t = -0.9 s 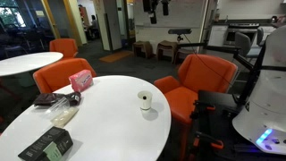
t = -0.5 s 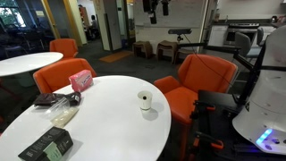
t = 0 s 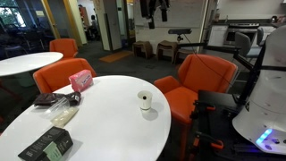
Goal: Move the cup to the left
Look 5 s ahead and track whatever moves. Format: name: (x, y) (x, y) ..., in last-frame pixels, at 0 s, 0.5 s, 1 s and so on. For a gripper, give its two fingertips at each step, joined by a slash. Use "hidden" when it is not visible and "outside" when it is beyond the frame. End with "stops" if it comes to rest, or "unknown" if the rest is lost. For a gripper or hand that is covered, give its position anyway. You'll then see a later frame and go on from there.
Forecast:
white paper cup with marker: (145, 100) (145, 100) (145, 100) (145, 100) (145, 100) (145, 100) (145, 100) (144, 100) (140, 100) (133, 106) (128, 115)
gripper: (163, 22)/(151, 29) (148, 52)/(134, 57) (146, 72)/(131, 77) (149, 85)/(135, 90) (146, 89)/(132, 94) (144, 93)/(130, 98) (143, 96)/(132, 100) (139, 99)/(137, 100) (134, 101)/(134, 101) (127, 107)/(126, 108) (122, 118)/(121, 118)

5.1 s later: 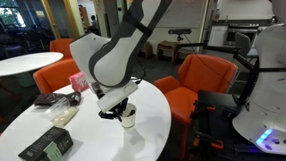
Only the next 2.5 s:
white paper cup with marker: (128, 116) (124, 117) (121, 116) stops
gripper: (121, 119)/(120, 120) (118, 122)/(118, 122) (117, 121)/(116, 121) (118, 121)/(118, 122) (116, 114)/(113, 123) (126, 98)/(123, 114)

